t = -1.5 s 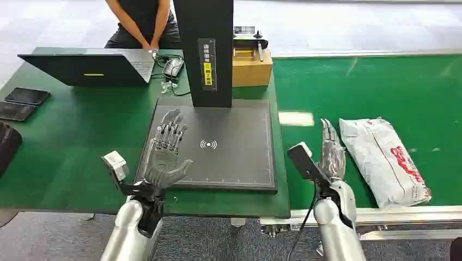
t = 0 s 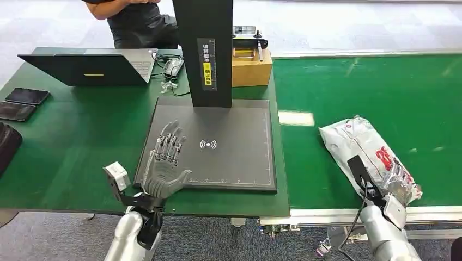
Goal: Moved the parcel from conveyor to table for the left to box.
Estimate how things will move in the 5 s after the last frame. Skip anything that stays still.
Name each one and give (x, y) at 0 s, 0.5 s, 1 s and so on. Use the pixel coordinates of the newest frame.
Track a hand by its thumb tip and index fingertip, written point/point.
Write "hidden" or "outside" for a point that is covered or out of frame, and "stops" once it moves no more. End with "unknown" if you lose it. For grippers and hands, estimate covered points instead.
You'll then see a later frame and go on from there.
white plastic parcel with red print: (369, 160) (364, 159) (359, 157) (351, 149) (317, 118) (251, 128) (236, 126) (219, 130) (212, 134) stops
left robot hand: (190, 171)/(185, 138) (191, 171)/(186, 137) (191, 172)/(186, 136) (188, 171)/(183, 136) (186, 170)/(181, 134) (189, 167)/(185, 129) (191, 164)/(188, 125) (199, 164)/(197, 122) (204, 163)/(202, 121) (206, 161)/(204, 120) (203, 161)/(200, 123)
right robot hand: (375, 180)/(394, 159) (373, 181)/(388, 163) (370, 182)/(382, 167) (364, 175)/(375, 159) (339, 152)/(349, 134) (287, 145)/(286, 126) (269, 133)/(264, 113) (248, 134)/(239, 114) (237, 139)/(234, 109) (237, 132)/(242, 100) (246, 140)/(256, 107)
human hand on the left: (147, 0)/(154, 1) (149, 0)/(156, 2) (151, 0)/(158, 2) (151, 0)/(159, 3) (150, 0)/(157, 3) (146, 5)/(150, 9) (140, 25)/(142, 31) (130, 28)/(131, 33) (127, 37)/(122, 44) (128, 44)/(119, 52) (128, 43)/(119, 52)
human hand on the right: (149, 1)/(143, 2) (152, 1)/(145, 3) (154, 1)/(148, 3) (154, 1)/(148, 3) (153, 1)/(148, 3) (155, 1)/(153, 4) (159, 0)/(161, 4) (161, 17)/(167, 24) outside outside outside

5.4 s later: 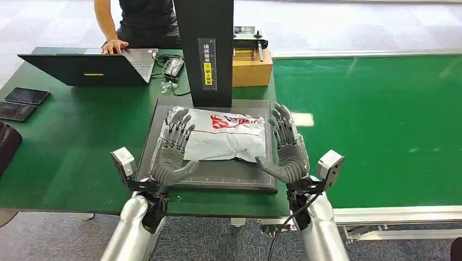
left robot hand: (198, 162)/(194, 125) (196, 162)/(193, 125) (193, 162)/(187, 127) (202, 162)/(185, 129) (215, 163)/(196, 121) (229, 164)/(215, 115) (239, 163)/(234, 118) (240, 160)/(237, 121) (234, 159)/(229, 123) (228, 159)/(223, 127) (222, 158)/(219, 131)
right robot hand: (256, 159)/(271, 120) (258, 159)/(272, 120) (278, 156)/(313, 137) (291, 161)/(328, 145) (288, 165)/(324, 146) (281, 166)/(315, 145) (279, 165)/(313, 146) (279, 166)/(313, 148) (279, 169)/(313, 151) stops

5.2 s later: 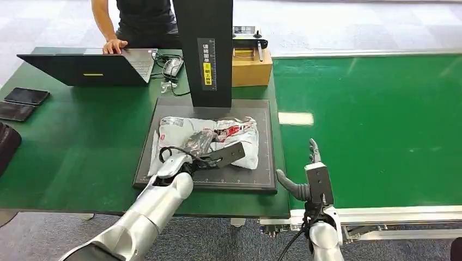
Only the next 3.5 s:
white plastic parcel with red print: (205, 143) (188, 138) (121, 134) (61, 143) (65, 151) stops
left robot hand: (220, 157)/(217, 133) (204, 151)/(199, 128) (150, 139)/(140, 118) (92, 141)/(75, 119) (100, 141)/(69, 113) (125, 123)/(89, 89) (158, 148)/(144, 111) (178, 170)/(182, 131)
right robot hand: (277, 170)/(311, 154) (277, 171)/(310, 154) (277, 173)/(310, 156) (279, 173)/(311, 156) (278, 172)/(311, 155) (277, 172)/(309, 153) (269, 172)/(300, 148) (264, 172)/(293, 144)

